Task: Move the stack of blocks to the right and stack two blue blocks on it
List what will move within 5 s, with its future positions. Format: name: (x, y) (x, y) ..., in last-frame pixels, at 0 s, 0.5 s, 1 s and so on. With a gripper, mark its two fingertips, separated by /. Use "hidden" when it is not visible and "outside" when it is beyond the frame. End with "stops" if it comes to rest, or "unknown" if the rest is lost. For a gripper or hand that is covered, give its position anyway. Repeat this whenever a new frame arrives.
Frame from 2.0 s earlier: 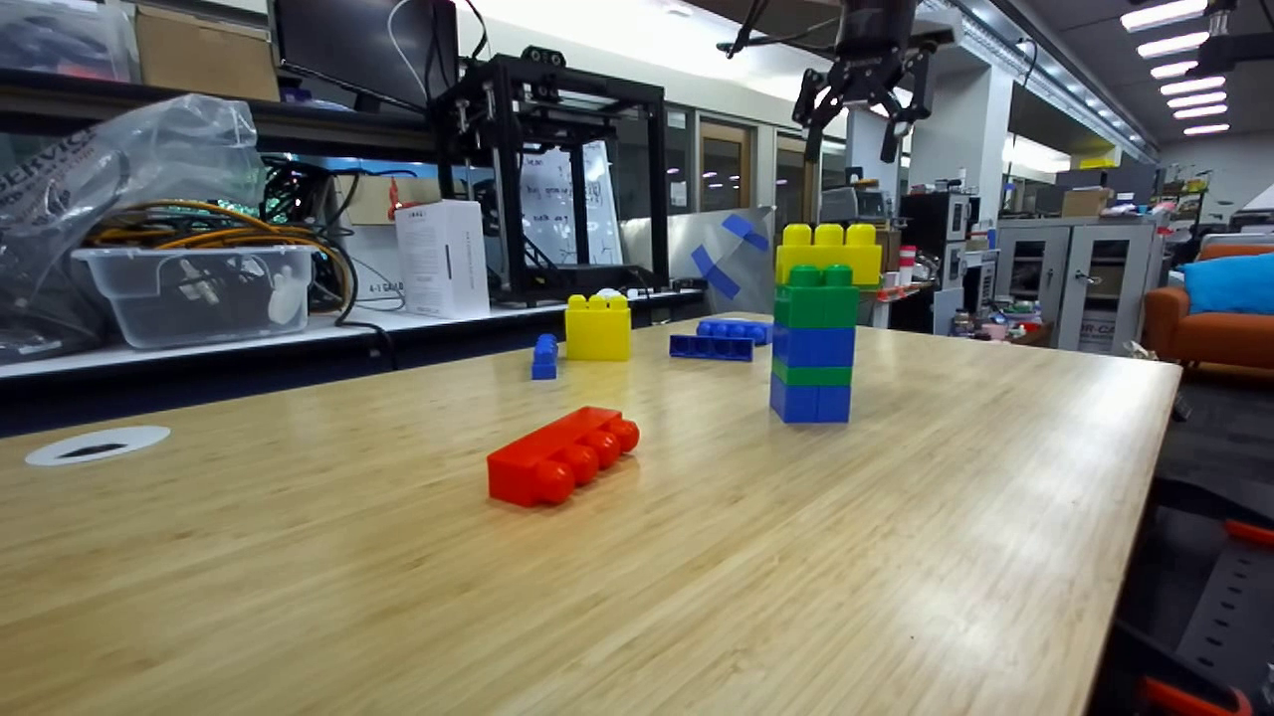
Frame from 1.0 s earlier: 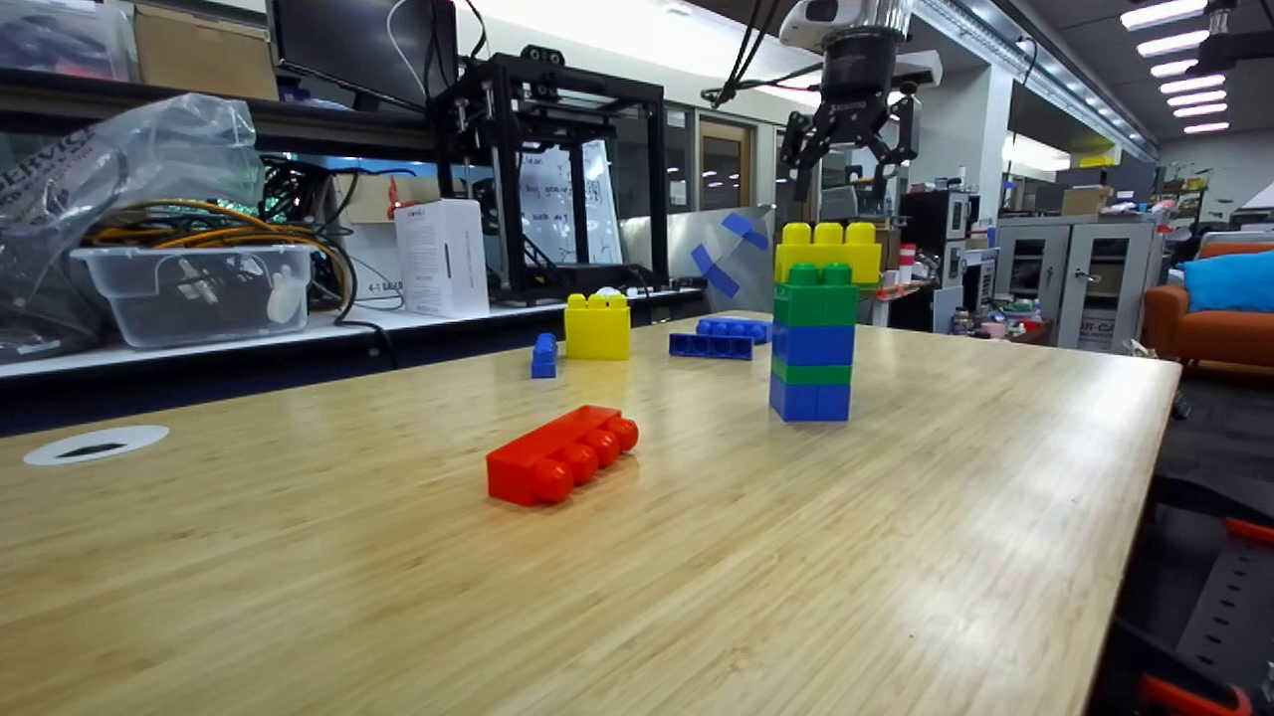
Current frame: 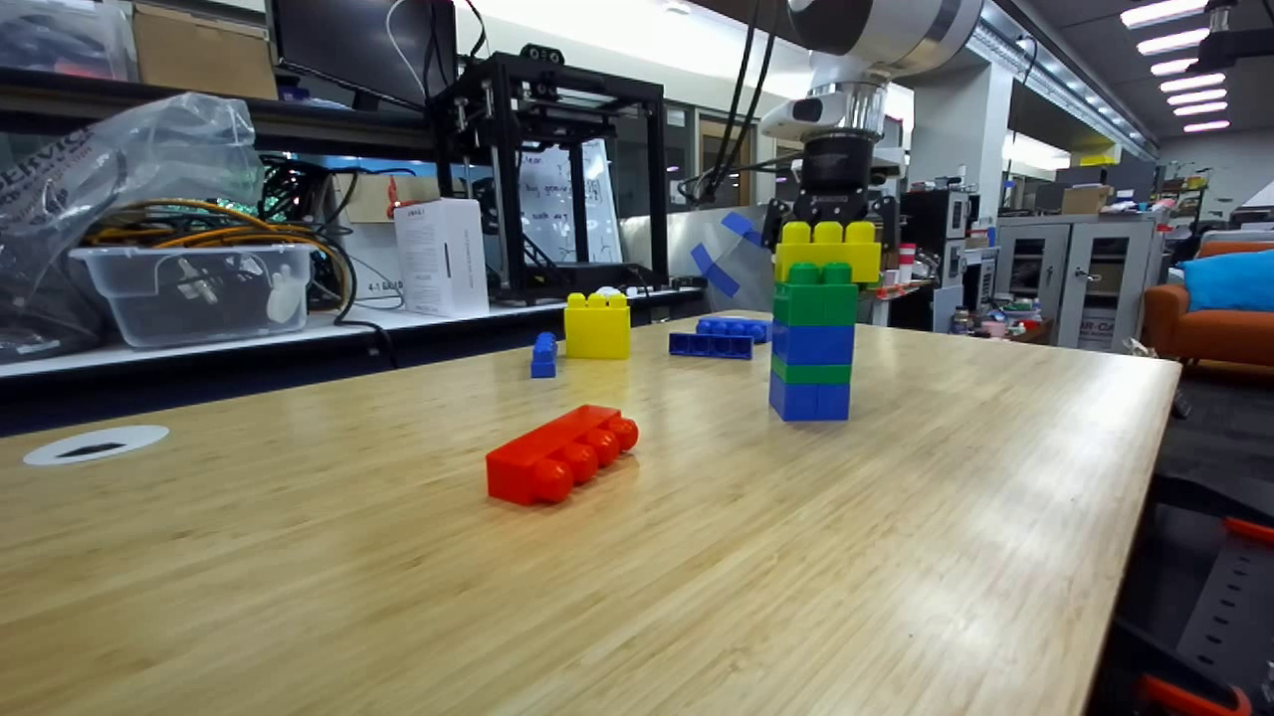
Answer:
gripper: (786, 287)/(859, 293) (788, 315)/(862, 320) (776, 330)/(847, 338) (784, 346)/(855, 353) (786, 349)/(858, 354) (780, 350)/(852, 355) (781, 352)/(852, 356) (778, 355)/(850, 358) (783, 363)/(841, 365) (801, 371)/(829, 371) (799, 365)/(827, 365)

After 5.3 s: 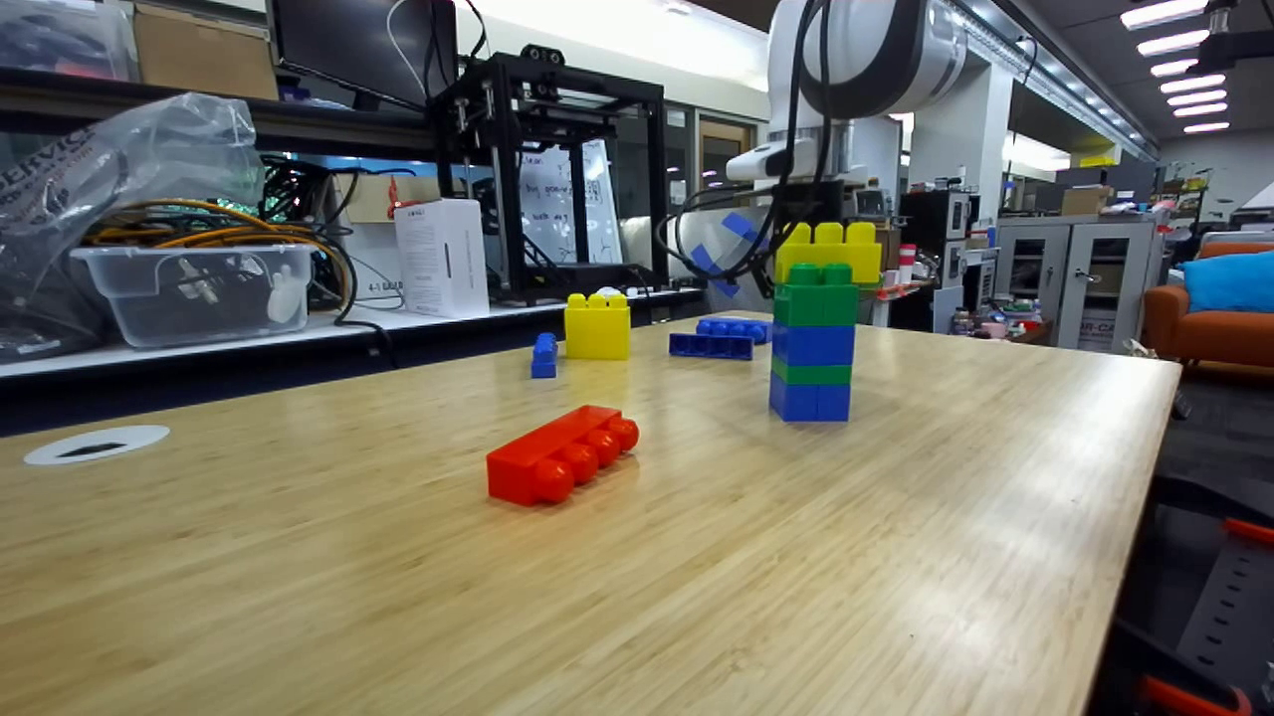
long blue double block: hidden hidden (816, 184) (813, 118) (809, 116) (812, 134) (815, 146) (817, 143) (818, 141) (818, 140) (829, 140)
gripper: (790, 332)/(817, 333) (782, 275)/(808, 279) (774, 182)/(799, 186) (761, 109)/(783, 107) (743, 108)/(764, 102) (742, 138)/(761, 130) (744, 164)/(761, 156) (744, 158)/(759, 149) (743, 152)/(757, 143) (743, 152)/(757, 143) (750, 140)/(765, 130)

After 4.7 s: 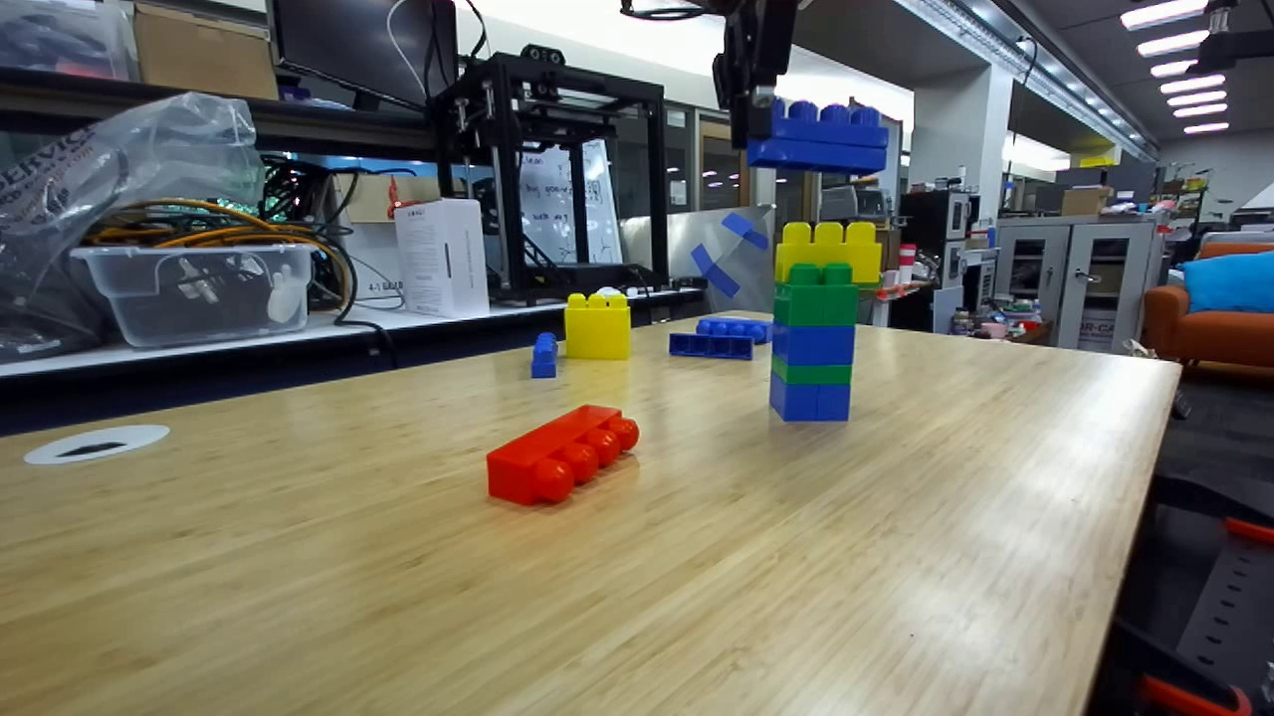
long blue double block: (818, 139) (834, 140) (847, 146) (850, 161) (846, 180) (842, 199) (838, 211) (836, 221) (834, 227) (825, 234) (822, 242)
gripper: (743, 148)/(757, 139) (754, 141)/(769, 132) (764, 163)/(777, 154) (763, 181)/(775, 173) (752, 202)/(763, 197) (758, 216)/(770, 212) (759, 228)/(771, 225) (757, 234)/(769, 232) (755, 239)/(767, 238) (750, 246)/(761, 246) (746, 251)/(759, 253)

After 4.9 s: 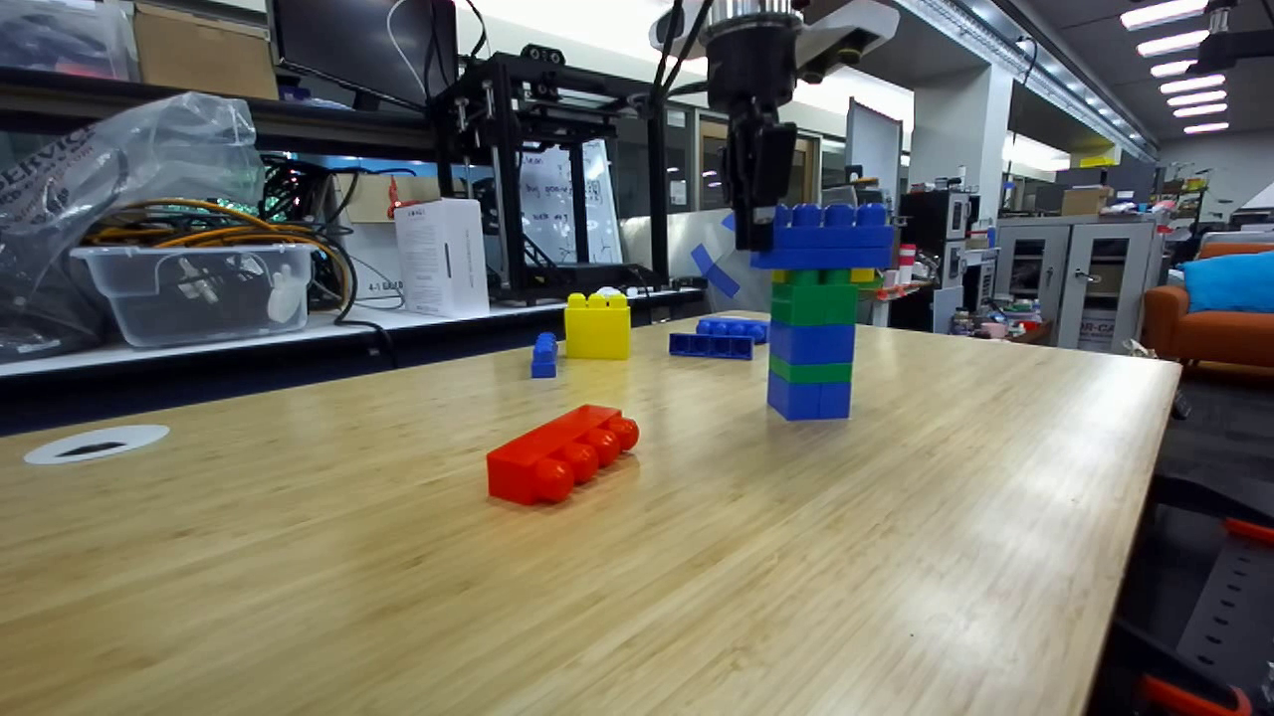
gripper: (746, 248)/(759, 250) (748, 262)/(761, 264) (747, 264)/(762, 266) (731, 239)/(770, 241) (740, 123)/(801, 105) (786, 111)/(847, 85) (799, 177)/(823, 169) (808, 186)/(809, 186) (814, 192)/(815, 192) (827, 207)/(828, 207) (838, 219)/(839, 219)

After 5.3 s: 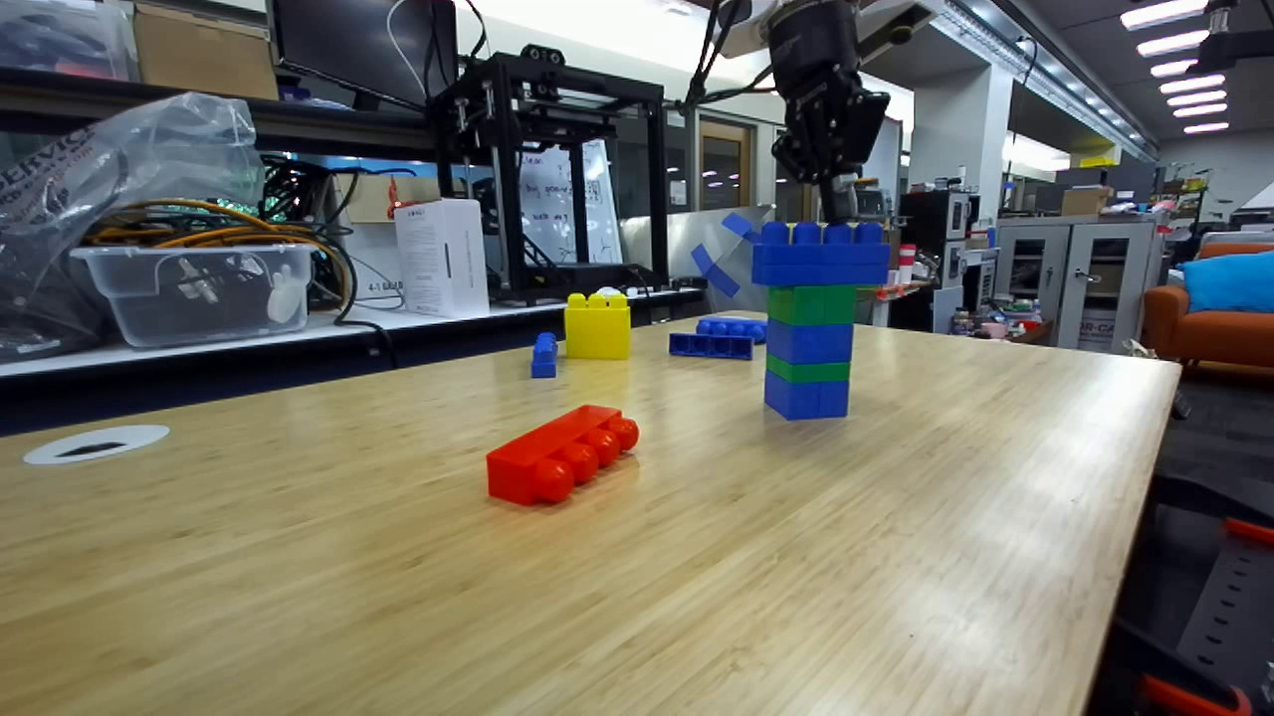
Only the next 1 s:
gripper: (836, 221)/(837, 221) (834, 218)/(834, 217) (827, 96)/(828, 96)

